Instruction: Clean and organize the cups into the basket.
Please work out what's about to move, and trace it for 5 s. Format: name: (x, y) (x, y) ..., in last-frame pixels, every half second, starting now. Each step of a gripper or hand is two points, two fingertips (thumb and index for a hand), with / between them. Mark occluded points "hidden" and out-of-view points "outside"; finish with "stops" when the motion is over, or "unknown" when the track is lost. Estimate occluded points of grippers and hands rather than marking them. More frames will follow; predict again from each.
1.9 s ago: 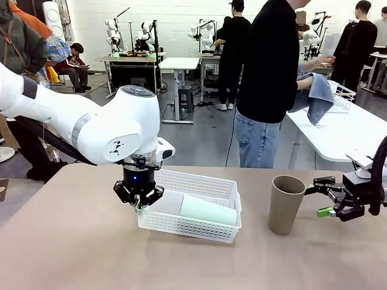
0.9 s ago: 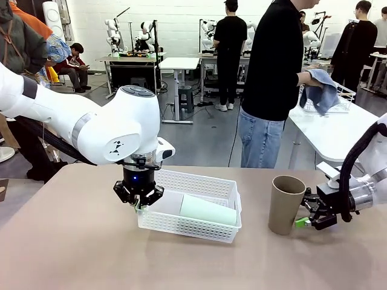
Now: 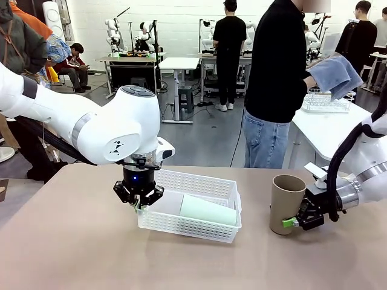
brown cup: (287, 204) (297, 198) (310, 166) (311, 164) (281, 165) (237, 174) (219, 182) (219, 183) (223, 182) (215, 178) (204, 174)
blue towel: (336, 77) (333, 80) (333, 81) (331, 83) (329, 83) hidden (330, 94) (329, 92) (325, 91) hidden hidden
robot's right gripper: (271, 211)/(278, 221) (280, 204)/(291, 219) (291, 171)/(301, 186) (291, 174)/(300, 189) (275, 175)/(282, 189) (237, 185)/(235, 196) (228, 191)/(224, 203) (228, 190)/(225, 202) (237, 187)/(234, 201) (225, 181)/(221, 194) (214, 178)/(209, 190)

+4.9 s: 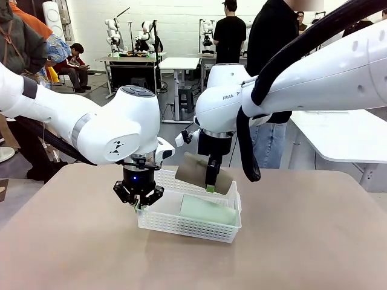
brown cup: (203, 174) (207, 175) (210, 175) (209, 176) (208, 195) (208, 197) stops
hand on the left: outside outside outside outside outside outside outside outside outside (327, 62)/(336, 65) (329, 71)/(337, 75)
robot's right gripper: (215, 178)/(210, 190) (216, 178)/(213, 190) (218, 178)/(216, 190) (217, 180)/(214, 192) (216, 197)/(215, 211) (215, 195)/(214, 212) (213, 194)/(212, 212) (213, 182)/(213, 201) (240, 156)/(241, 177) (286, 161)/(292, 182) (278, 160)/(284, 182)

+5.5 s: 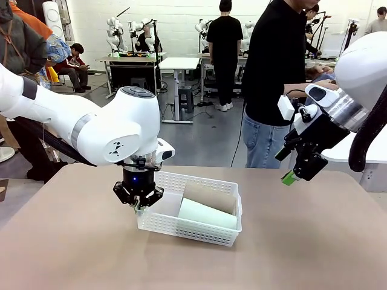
brown cup: (312, 74) (312, 112) (313, 151) (292, 193) (286, 202) stops
blue towel: (323, 88) (321, 93) (318, 98) (318, 100) (318, 99) (320, 93) (315, 87) (312, 88) (308, 89) (314, 91) (322, 97)
hand on the left: (330, 80)/(337, 86) (324, 106)/(328, 116) (317, 131)/(318, 146) (302, 166)/(289, 179) (294, 170)/(293, 170) (332, 109)/(334, 117) (316, 74)/(321, 79) (314, 73)/(320, 78) (313, 73)/(318, 78) (322, 73)/(328, 76) (336, 71)/(343, 74)
hand on the right: (323, 72)/(333, 71) (322, 75)/(331, 74) (320, 79)/(330, 78) (320, 81)/(331, 79) (320, 80)/(331, 79) (322, 76)/(331, 74) (318, 71)/(325, 68) (315, 71)/(322, 69) (312, 71)/(319, 70) (316, 72)/(323, 71) (324, 72)/(332, 71)
robot's right gripper: (278, 160)/(284, 182) (278, 160)/(284, 182) (299, 143)/(309, 167) (353, 146)/(366, 169) (336, 168)/(347, 187) (339, 178)/(351, 194) (340, 180)/(352, 196) (331, 194)/(349, 212) (319, 197)/(335, 214) (302, 199)/(317, 214) (292, 193)/(306, 206)

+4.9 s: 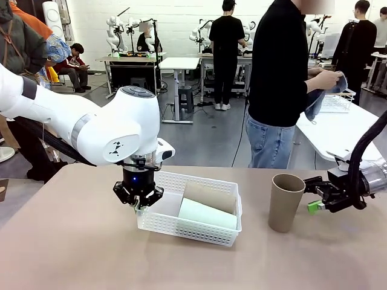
brown cup: (285, 202) (285, 202) (285, 200) (285, 199) (287, 195) (298, 183) (310, 171) (301, 170) (278, 176) (255, 182) (241, 184)
blue towel: (323, 95) (320, 106) (322, 113) (324, 120) (326, 125) (331, 127) (337, 129) (340, 130) (342, 132) (344, 133) (347, 134)
hand on the left: (336, 72)/(342, 75) (340, 63)/(347, 70) (340, 82)/(345, 90) (340, 100)/(342, 109) (341, 115)/(341, 125) (345, 118)/(348, 126) (349, 121)/(354, 127) (347, 124)/(354, 129) (342, 126)/(348, 131) (337, 128)/(343, 133) (327, 134)/(331, 139)
hand on the right: (323, 73)/(331, 72) (327, 66)/(336, 63) (321, 78)/(328, 76) (315, 90)/(320, 88) (311, 100)/(314, 98) outside outside outside outside outside outside
robot's right gripper: (293, 193)/(307, 207) (287, 195)/(300, 208) (274, 200)/(288, 213) (272, 207)/(274, 210) (277, 196)/(290, 207) (298, 172)/(313, 185) (300, 170)/(315, 183) (298, 171)/(313, 184) (262, 171)/(270, 183) (257, 188)/(258, 202) (254, 187)/(254, 202)

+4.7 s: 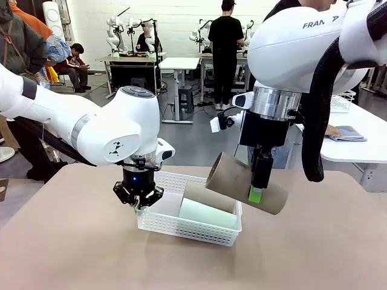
brown cup: (246, 184) (238, 184) (230, 183) (222, 183) (217, 184) (211, 185) (211, 187) (211, 190) (211, 193) stops
blue towel: (345, 134) (349, 134) (353, 134) (356, 134) (356, 134) (356, 134) (356, 134) (356, 134) (356, 134) hidden hidden
hand on the left: (334, 129)/(340, 134) (322, 137)/(324, 142) (309, 145)/(308, 150) (298, 152)/(294, 157) (295, 152)/(289, 156) (292, 153)/(284, 155) (291, 154)/(284, 157) (291, 155)/(284, 158) (290, 157)/(284, 160) outside outside
robot's right gripper: (253, 186)/(253, 201) (254, 187)/(255, 202) (237, 176)/(235, 196) (226, 177)/(227, 196) (213, 178)/(217, 196) (214, 181)/(217, 199) (218, 187)/(221, 203) (218, 186)/(222, 205) (220, 174)/(225, 194) (254, 155)/(262, 180) (273, 178)/(281, 203)

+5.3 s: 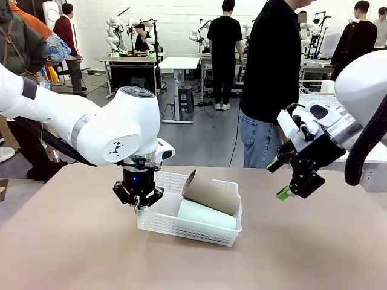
brown cup: (211, 194) (211, 194) (211, 194) (211, 194) (211, 194) (211, 194) (211, 194) (211, 194) (211, 194) (201, 192) (153, 185)
mint green cup: (206, 217) (206, 217) (206, 217) (206, 217) (206, 217) (206, 217) (206, 217) (206, 217) (206, 217) (196, 216) (148, 210)
white plastic basket: (190, 208) (190, 208) (190, 208) (190, 208) (190, 208) (190, 208) (190, 208) (190, 208) (190, 208) (181, 207) (134, 202)
robot's left gripper: (140, 213)/(138, 213) (140, 213)/(138, 213) (140, 213)/(138, 213) (140, 213)/(138, 213) (140, 213)/(138, 212) (140, 213)/(138, 212) (140, 213)/(138, 213) (140, 213)/(138, 213) (140, 213)/(138, 213) (135, 214)/(133, 214) (86, 216)/(84, 216)
robot's right gripper: (270, 171)/(278, 197) (270, 171)/(278, 196) (270, 171)/(278, 196) (274, 178)/(281, 200) (326, 196)/(343, 192) (368, 180)/outside outside outside outside stops

